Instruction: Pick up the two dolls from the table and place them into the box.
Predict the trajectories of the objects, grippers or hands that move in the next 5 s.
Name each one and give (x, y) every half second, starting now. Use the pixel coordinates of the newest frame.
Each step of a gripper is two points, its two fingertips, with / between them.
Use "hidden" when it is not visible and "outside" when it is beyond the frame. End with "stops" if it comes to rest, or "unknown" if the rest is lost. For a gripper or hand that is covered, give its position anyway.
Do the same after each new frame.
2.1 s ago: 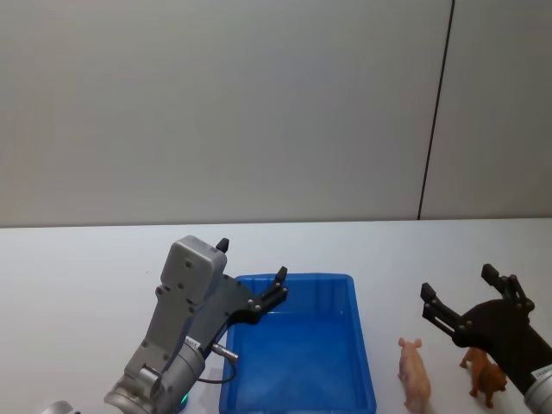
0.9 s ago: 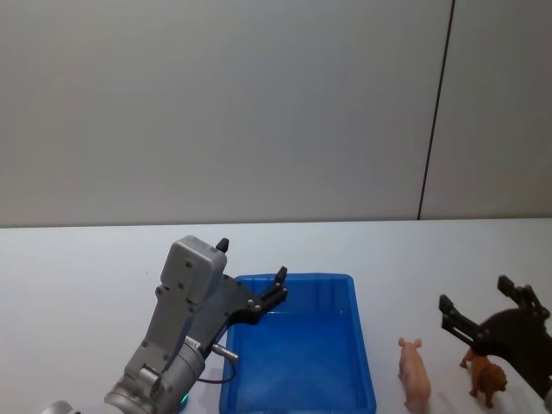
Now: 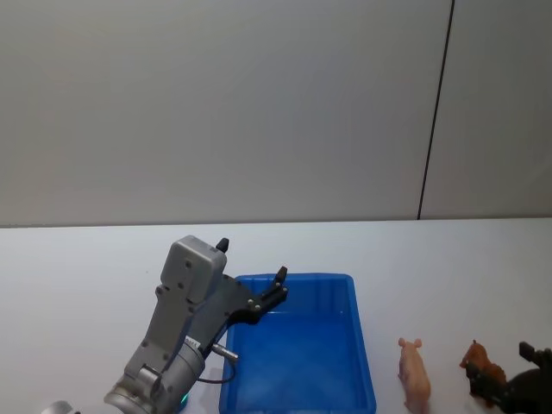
brown toy lion: (484, 372) (486, 368) (479, 339) (451, 308) (388, 292) (335, 314) (310, 350) (285, 386) stops
robot's right gripper: (469, 368)/(519, 348) (476, 382)/(509, 370) (480, 368)/(502, 360) (451, 316)/(473, 306) (380, 301)/(400, 288) (322, 324)/(346, 306) (311, 341)/(353, 306) (351, 347)/(397, 316) (383, 367)/(430, 340) (388, 388)/(434, 361) (395, 389)/(425, 372)

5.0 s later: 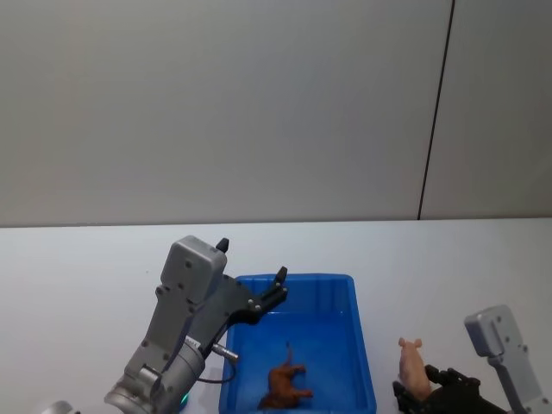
pink toy pig: (414, 375) (416, 348) (400, 297) (348, 310) (319, 372) (321, 399) stops
robot's left gripper: (224, 242)/(279, 270) (224, 242)/(279, 270) (224, 242)/(279, 270) (224, 242)/(279, 270) (224, 242)/(279, 270) (224, 242)/(279, 270) (224, 243)/(278, 270) (187, 265)/(243, 290) (132, 326)/(191, 344) (127, 370)/(184, 386) (141, 385)/(194, 400)
robot's right gripper: (395, 389)/(425, 372) (411, 364)/(428, 356) (393, 310)/(411, 300) (343, 298)/(359, 287) (317, 320)/(351, 296) (351, 327)/(395, 298) (390, 328)/(435, 301) (401, 328)/(447, 302) (405, 329)/(451, 302) stops

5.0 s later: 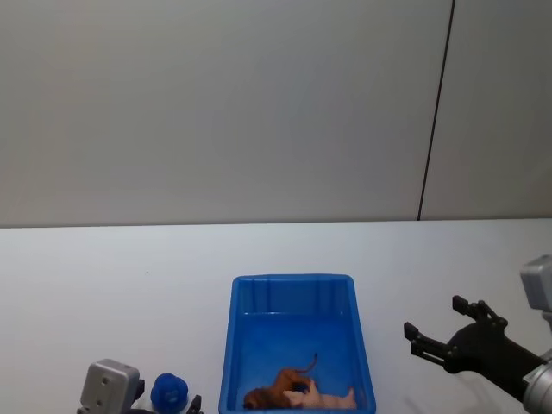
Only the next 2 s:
round blue toy: (169, 393) (169, 390) (171, 366) (199, 323) (285, 349)
robot's left gripper: (141, 385)/(194, 400) (154, 380)/(194, 393) (158, 355)/(184, 365) (187, 294)/(209, 305) (242, 258)/(280, 285)

